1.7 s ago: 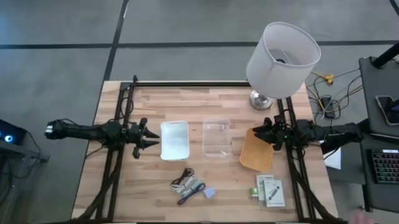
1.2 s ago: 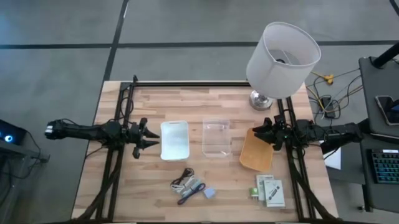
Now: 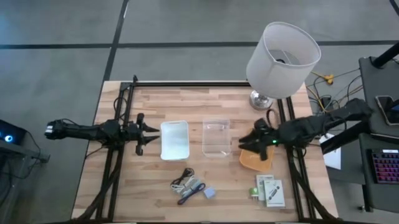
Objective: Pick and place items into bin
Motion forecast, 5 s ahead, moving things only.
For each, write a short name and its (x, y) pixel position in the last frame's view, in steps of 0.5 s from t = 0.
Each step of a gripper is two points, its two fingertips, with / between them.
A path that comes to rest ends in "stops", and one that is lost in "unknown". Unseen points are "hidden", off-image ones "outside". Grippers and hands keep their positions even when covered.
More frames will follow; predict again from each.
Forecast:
orange bin: (258, 150) (258, 150) (258, 150) (259, 150) (257, 143) (259, 138) (261, 135) (261, 135) stops
robot's left gripper: (160, 132)/(159, 136) (159, 129)/(158, 133) (158, 128)/(158, 131) stops
robot's right gripper: (237, 147)/(238, 142) (269, 150)/(276, 148) (268, 153)/(278, 155) (271, 152)/(276, 152) (270, 141)/(270, 141) (274, 133)/(276, 134) (263, 128)/(267, 128) (260, 126)/(260, 126) (247, 124)/(247, 124) (250, 131)/(250, 131) (262, 182)/(265, 175)

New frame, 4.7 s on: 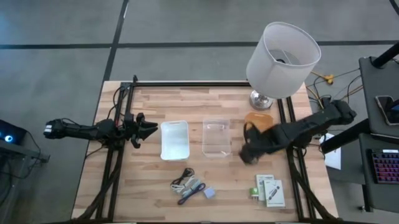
white box with product picture: (274, 193) (274, 193) (274, 193) (274, 193) (274, 193) (274, 193) (273, 194) (271, 202) (271, 204) (272, 205) (274, 206)
robot's left gripper: (158, 125)/(158, 128) (158, 126)/(158, 129) (160, 128)/(159, 131) (161, 130)/(161, 133) (160, 128)/(160, 131) (160, 128)/(159, 130) (162, 130)/(162, 131) (163, 131)/(163, 132) stops
robot's right gripper: (251, 152)/(252, 151) (267, 202)/(270, 193) (269, 222)/(273, 213) (261, 218)/(267, 211) (271, 196)/(281, 194) (277, 201)/(286, 198) (276, 205)/(283, 200) (261, 207)/(267, 201) (259, 208)/(266, 203) (281, 216)/(290, 213) (291, 217)/(293, 214)

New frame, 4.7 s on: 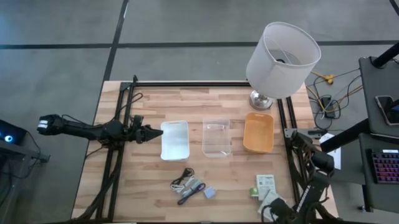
white box with product picture: (272, 206) (275, 206) (259, 203) (246, 200) (241, 198) stops
green plug adapter: (254, 193) (254, 193) (245, 188) (238, 184) (234, 182) stops
robot's left gripper: (164, 132)/(163, 133) (164, 133)/(163, 134) (164, 133)/(163, 134) (164, 133)/(163, 134) (159, 134)/(156, 136) (158, 129)/(154, 132) (180, 144)/(177, 149) (206, 171)/(202, 178) (221, 199)/(221, 200) (216, 191)/(216, 191) (182, 173)/(182, 175)
robot's right gripper: (291, 219)/(298, 214) (289, 218)/(289, 218) (284, 210)/(284, 210) (254, 199)/(254, 199) (254, 209)/(258, 203) (243, 202)/(250, 197) (248, 195)/(256, 190) (253, 201)/(262, 191) (260, 222)/(267, 215) (252, 214)/(260, 207) (232, 206)/(236, 193)

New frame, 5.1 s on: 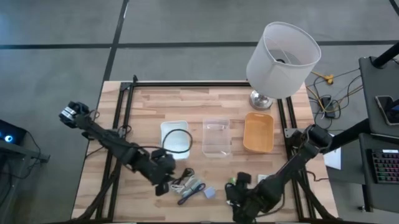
black coiled cable: (183, 177) (183, 177) (183, 177) (183, 177) (183, 177) (183, 177) (183, 177) (180, 168) (174, 150) (169, 134) (173, 142)
robot's left gripper: (174, 175)/(175, 179) (172, 175)/(173, 180) (179, 179)/(181, 184) (173, 178)/(175, 184) (171, 180)/(174, 185) (176, 178)/(180, 183) (177, 181)/(179, 184) (176, 181)/(176, 181) (173, 163)/(173, 163) (168, 140)/(169, 140) (173, 153)/(177, 155)
robot's right gripper: (229, 203)/(230, 189) (216, 182)/(217, 169) (219, 182)/(220, 169) (220, 181)/(221, 169) (226, 169)/(229, 158) (226, 169)/(229, 158) (228, 168)/(231, 157) stops

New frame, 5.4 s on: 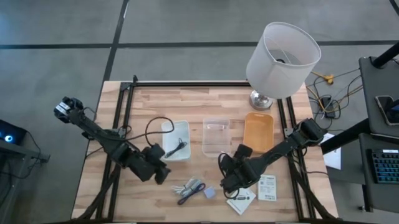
white coiled cable: (183, 185) (183, 185) (183, 185) (183, 185) (183, 185) (179, 174) (173, 154) (173, 147) (177, 148) stops
robot's left gripper: (167, 166)/(170, 170) (168, 179)/(170, 185) (179, 188)/(181, 195) (184, 183)/(186, 190) (184, 184)/(186, 190) (185, 186)/(185, 186) (174, 144)/(175, 144) (177, 141)/(181, 141) (183, 162)/(185, 167) (188, 180)/(191, 186) (191, 185)/(194, 191)
robot's right gripper: (229, 166)/(233, 157) (233, 169)/(237, 161) (233, 171)/(237, 162) (233, 172)/(237, 163) (233, 171)/(237, 162) (235, 170)/(239, 162) (234, 168)/(241, 161) (233, 166)/(240, 160) (233, 166)/(240, 159) (235, 168)/(241, 161) (236, 170)/(242, 163)

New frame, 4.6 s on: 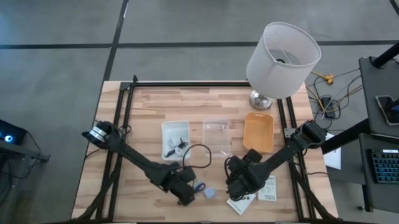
grey coiled cable: (191, 188) (191, 188) (191, 188) (184, 163) (177, 139) stops
dark blue coiled cable: (192, 194) (192, 194) (192, 194) (192, 194) (192, 194) (192, 194) (192, 194) (192, 194) (192, 194) (192, 188) (190, 176)
robot's left gripper: (189, 183)/(192, 188) (190, 185)/(194, 191) (190, 185)/(192, 190) (195, 182)/(195, 183) (177, 139)/(178, 139) (180, 141)/(185, 144) (185, 179)/(186, 185) (189, 190)/(193, 198) (188, 190)/(192, 197) (188, 190)/(191, 197) (189, 191)/(190, 192)
robot's right gripper: (235, 168)/(241, 161) (237, 170)/(242, 163) (237, 171)/(243, 163) (238, 169)/(245, 162) (239, 165)/(247, 160) (239, 165)/(247, 160) (240, 166)/(247, 159) (241, 168)/(248, 161) stops

